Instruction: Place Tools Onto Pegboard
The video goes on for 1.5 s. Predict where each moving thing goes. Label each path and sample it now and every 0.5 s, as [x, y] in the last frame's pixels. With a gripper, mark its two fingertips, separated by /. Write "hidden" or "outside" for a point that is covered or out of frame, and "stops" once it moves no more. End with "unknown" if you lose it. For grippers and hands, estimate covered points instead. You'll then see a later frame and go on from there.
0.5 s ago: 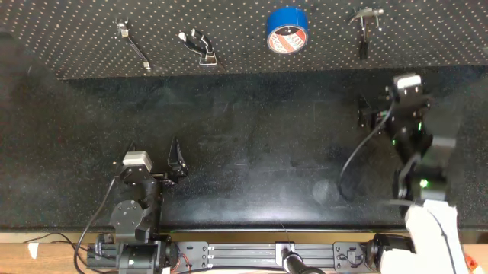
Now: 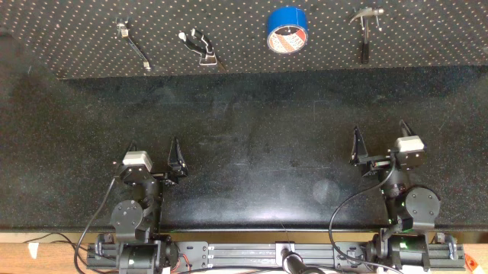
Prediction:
right gripper: [355, 126]/[402, 119] [353, 137]/[399, 129] stops

